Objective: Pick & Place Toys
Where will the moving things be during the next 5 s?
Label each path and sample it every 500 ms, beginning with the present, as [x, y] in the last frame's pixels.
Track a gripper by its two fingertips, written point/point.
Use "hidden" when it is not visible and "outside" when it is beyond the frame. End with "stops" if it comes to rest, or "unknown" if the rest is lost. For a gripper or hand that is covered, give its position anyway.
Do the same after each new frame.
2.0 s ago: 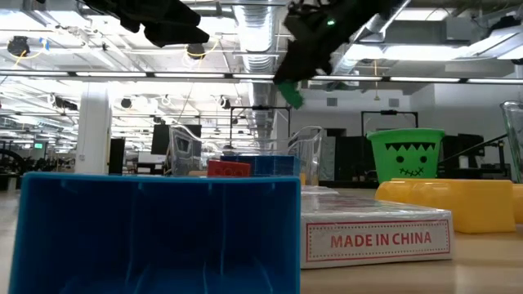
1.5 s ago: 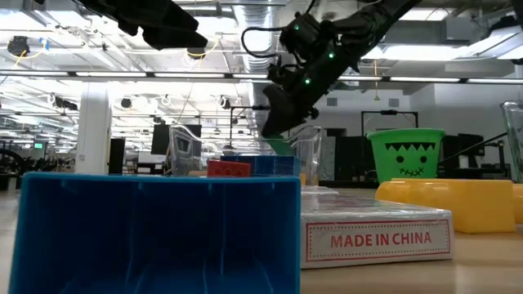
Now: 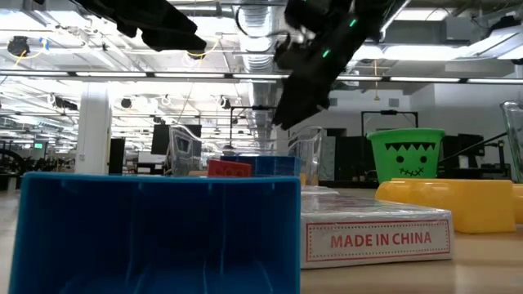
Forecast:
robot's left gripper: [206, 46]/[198, 31] [207, 44]/[199, 27] [212, 30]/[206, 9] [235, 106]/[223, 97] [243, 155]/[212, 160] [248, 183]/[215, 185] [215, 219]/[177, 222] [150, 189]/[108, 186] [166, 138]/[122, 147] [179, 135]/[119, 154] [165, 173]/[100, 180]
robot's right gripper: [276, 122]/[284, 127] [365, 89]/[369, 91] [417, 57]/[420, 54] [418, 42]/[420, 40] [418, 42]/[421, 41] [418, 42]/[421, 41] [420, 44]/[423, 43] [420, 44]/[423, 44] [421, 51]/[423, 49] [422, 51]/[424, 49] [430, 55]/[430, 53]

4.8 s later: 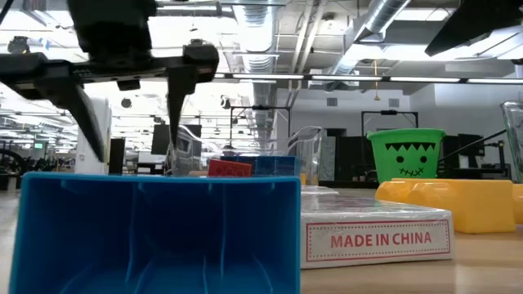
flat blue studded brick: hidden hidden hidden hidden hidden hidden hidden [266, 80] [244, 122] [242, 129] [244, 139]
robot's left gripper: [172, 151]/[105, 163] [167, 185]/[108, 190] [172, 186]/[118, 190] [160, 203]/[109, 203] [136, 210]/[93, 207] [116, 210]/[83, 209] [173, 131]/[145, 124] [262, 91]/[261, 94] [230, 131]/[233, 134] stops
robot's right gripper: [426, 54]/[427, 52] [437, 55]/[436, 53] [437, 55]/[436, 53] [440, 57]/[438, 55] [440, 57]/[438, 56] [440, 57]/[438, 56] [444, 56]/[441, 54] [446, 53]/[443, 52] [425, 38]/[427, 39] [417, 39]/[421, 40] [418, 40]/[422, 40]

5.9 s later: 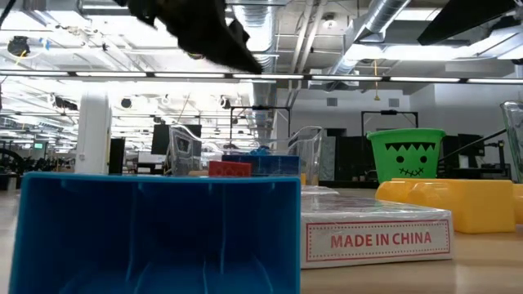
pale pink flat packet: [296, 191] [296, 191] [296, 191] [279, 192] hidden hidden hidden hidden hidden hidden hidden
robot's left gripper: [260, 74]/[256, 71] [290, 128]/[290, 128] [295, 165]/[295, 165] [278, 194]/[278, 194] [171, 193]/[171, 193] [88, 181]/[88, 181] [115, 145]/[113, 136] [94, 192]/[114, 172] [92, 197]/[108, 186] [104, 181]/[122, 169] [100, 182]/[109, 187]
robot's right gripper: [419, 42]/[423, 42] [419, 42]/[423, 43] [418, 41]/[422, 42] [418, 41]/[422, 42] [418, 41]/[422, 42] [417, 41]/[421, 42] [416, 41]/[420, 43] [417, 42]/[421, 43] [420, 55]/[424, 54] stops

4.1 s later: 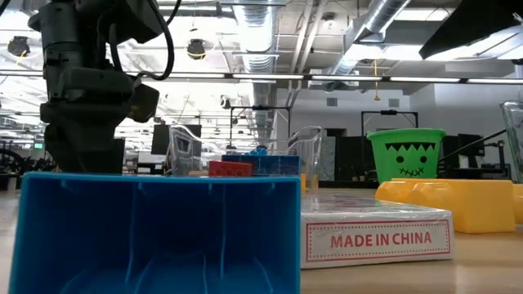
robot's left gripper: [86, 197]/[101, 189] [106, 174]/[124, 164] [112, 180]/[121, 186] [89, 180]/[86, 191] [118, 135]/[128, 133] [123, 130]/[149, 98] [90, 127]/[121, 107] [78, 144]/[113, 140] [70, 171]/[100, 178] [63, 194]/[94, 202] [76, 196]/[100, 202]
robot's right gripper: [420, 55]/[424, 54] [420, 56]/[424, 55] [424, 58]/[427, 57] [434, 54]/[435, 53] [434, 54]/[435, 53] [435, 53]/[437, 53] [433, 54]/[435, 54] [440, 52]/[440, 52] [442, 53]/[442, 54] [443, 54]/[442, 54] [443, 61]/[443, 60]

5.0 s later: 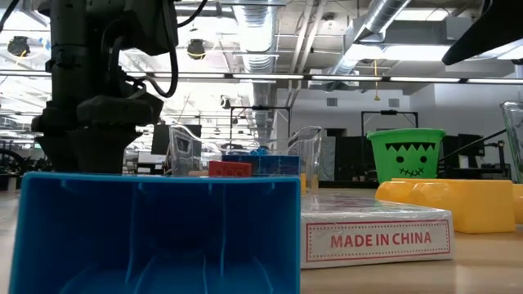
pale pink flat packet: hidden [100, 163] [28, 83] hidden hidden hidden hidden hidden hidden hidden hidden
robot's left gripper: [76, 196]/[100, 202] [94, 171]/[105, 168] [31, 100]/[9, 70] outside outside outside outside outside outside outside outside
robot's right gripper: [443, 61]/[443, 60] [443, 61]/[443, 60] [440, 61]/[441, 60] [438, 62]/[439, 61] [437, 62]/[439, 61] [434, 64]/[436, 62] stops

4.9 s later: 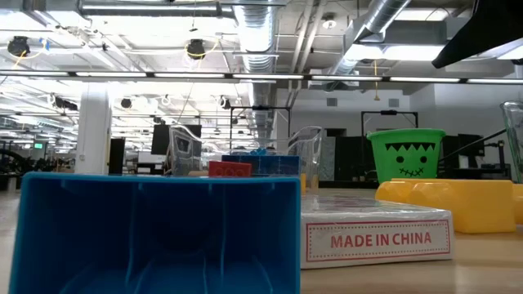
large yellow block: [446, 205] [446, 205] [446, 205] [446, 205] [446, 205] [446, 205] [446, 205] [446, 205] [442, 199] [438, 194] [437, 194]
robot's left gripper: outside [205, 5]/[221, 1] [172, 30]/[188, 21] [196, 39]/[200, 7] [200, 92]/[203, 63] [211, 82]/[204, 45] [217, 83]/[211, 48] [217, 81]/[209, 45] [217, 80]/[205, 40] [217, 80]/[205, 40] [217, 79]/[201, 35]
robot's right gripper: [433, 64]/[435, 62] [384, 54]/[395, 55] [309, 57]/[327, 69] [303, 92]/[327, 102] [333, 121]/[362, 123] [363, 105]/[403, 111] [402, 168]/[455, 164] [402, 171]/[458, 169] [411, 183]/[472, 183] [408, 190]/[469, 190] [404, 145]/[456, 148]

